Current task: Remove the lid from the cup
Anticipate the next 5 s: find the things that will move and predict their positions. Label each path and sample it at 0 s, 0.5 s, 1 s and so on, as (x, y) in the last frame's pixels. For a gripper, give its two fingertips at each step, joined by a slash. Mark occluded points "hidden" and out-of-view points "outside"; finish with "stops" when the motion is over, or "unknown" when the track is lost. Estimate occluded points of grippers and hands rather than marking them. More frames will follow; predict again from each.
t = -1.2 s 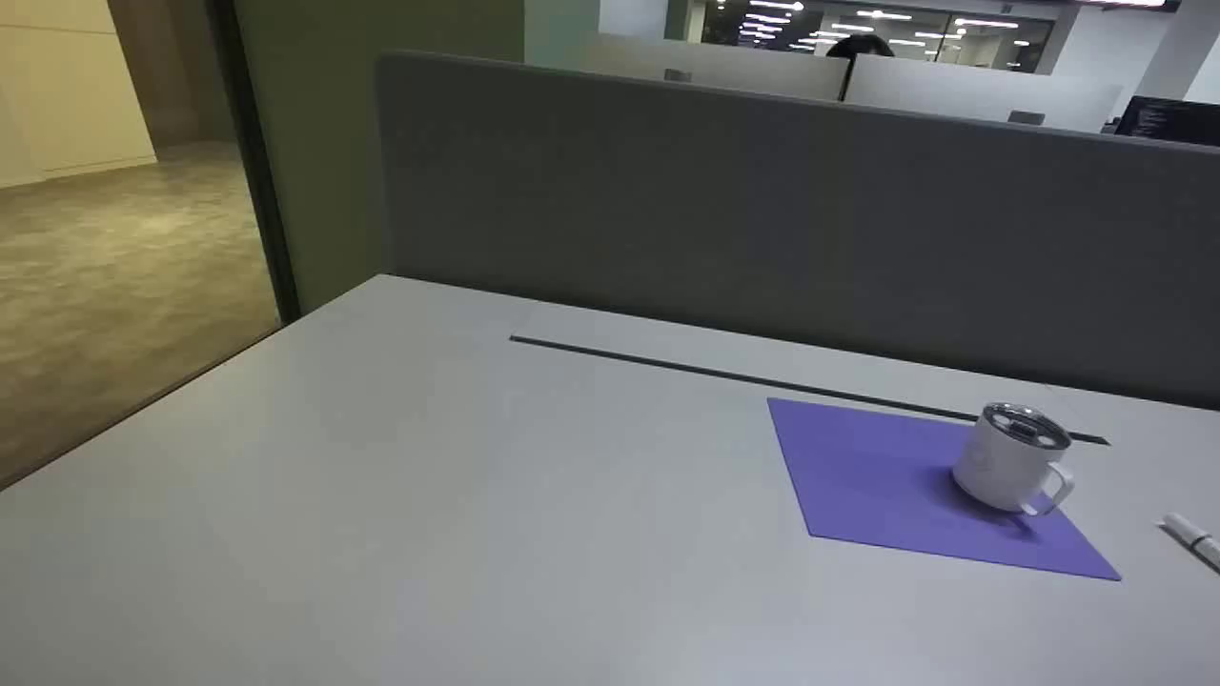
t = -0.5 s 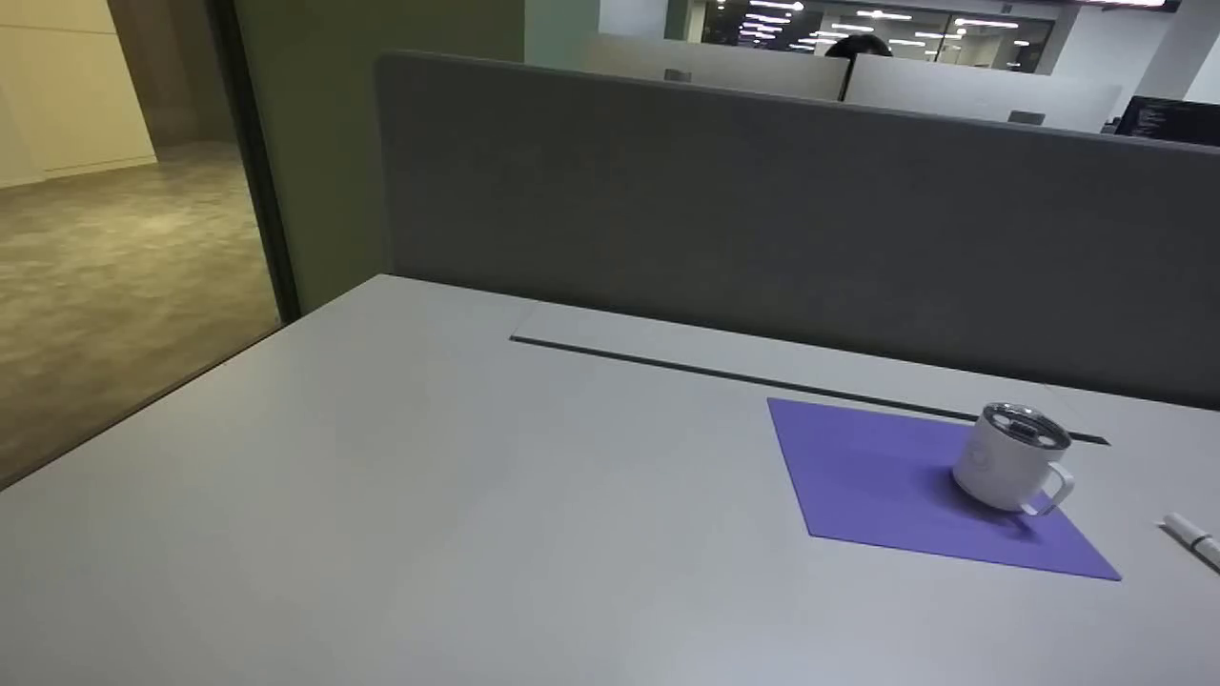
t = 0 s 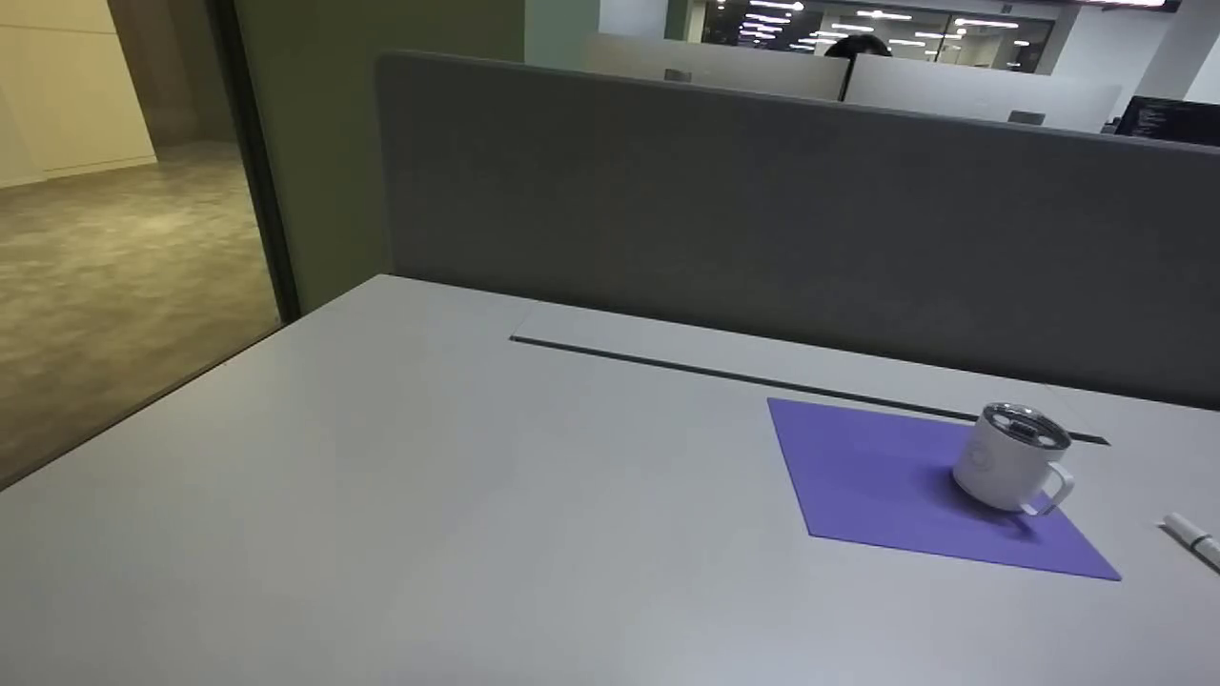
robot gripper: outside outside outside (1105, 318)/(1097, 312) (1080, 356)/(1073, 350) (1055, 393)/(1049, 388) (1035, 423)/(1029, 417) (1027, 430)/(1023, 423) (1023, 429)/(1018, 422) (1025, 412)/(1019, 406) (1020, 421)/(1012, 415)

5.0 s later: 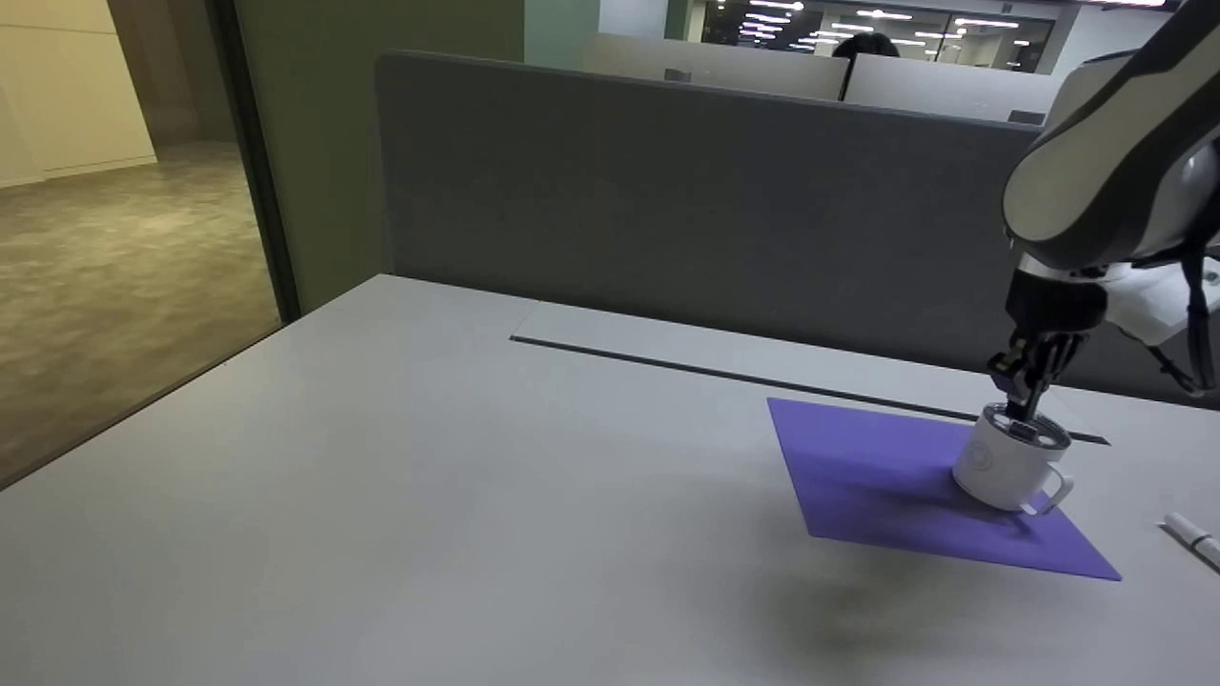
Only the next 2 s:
robot gripper: (1020, 421)/(1012, 415) (1038, 440)/(1031, 432) (1043, 443)/(1035, 435) (1031, 435)/(1024, 428) (1031, 412)/(1025, 404)

